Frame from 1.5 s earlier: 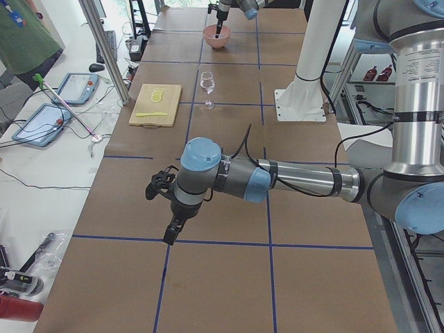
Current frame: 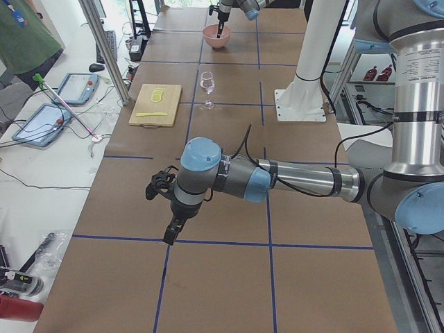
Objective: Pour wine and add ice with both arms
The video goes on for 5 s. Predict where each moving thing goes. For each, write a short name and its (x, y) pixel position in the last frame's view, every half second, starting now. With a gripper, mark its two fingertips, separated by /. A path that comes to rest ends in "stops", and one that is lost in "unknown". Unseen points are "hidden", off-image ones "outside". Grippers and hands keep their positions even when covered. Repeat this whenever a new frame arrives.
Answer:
clear ice cube: (218, 37) (217, 31) (216, 29) (213, 36) (211, 42) (211, 55) (211, 67) (205, 74) (205, 75) (206, 76) (206, 78)
robot's right gripper: (217, 39)/(218, 37) (217, 36)/(217, 34) (214, 25)/(214, 24) (206, 27)/(206, 26) (207, 38)/(206, 37) (213, 57)/(213, 55) (210, 67)/(210, 65) (203, 72)/(203, 70) (202, 73)/(202, 70) (203, 73)/(203, 71) (204, 76)/(205, 66)

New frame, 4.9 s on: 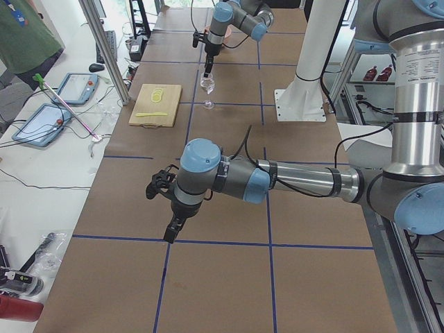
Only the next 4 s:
clear ice cube: (206, 77) (207, 82) (207, 86) stops
robot's left gripper: (171, 240)/(184, 218) (172, 242)/(185, 219) (192, 251)/(202, 226) (203, 251)/(212, 226) (205, 249)/(213, 224) (208, 249)/(216, 223) (211, 251)/(218, 225) (208, 249)/(216, 223) (207, 246)/(215, 221)
robot's right gripper: (204, 76)/(204, 68) (204, 70)/(205, 60) (199, 45)/(199, 36) (201, 25)/(198, 16) (218, 12)/(215, 4) (229, 10)/(228, 3) stops

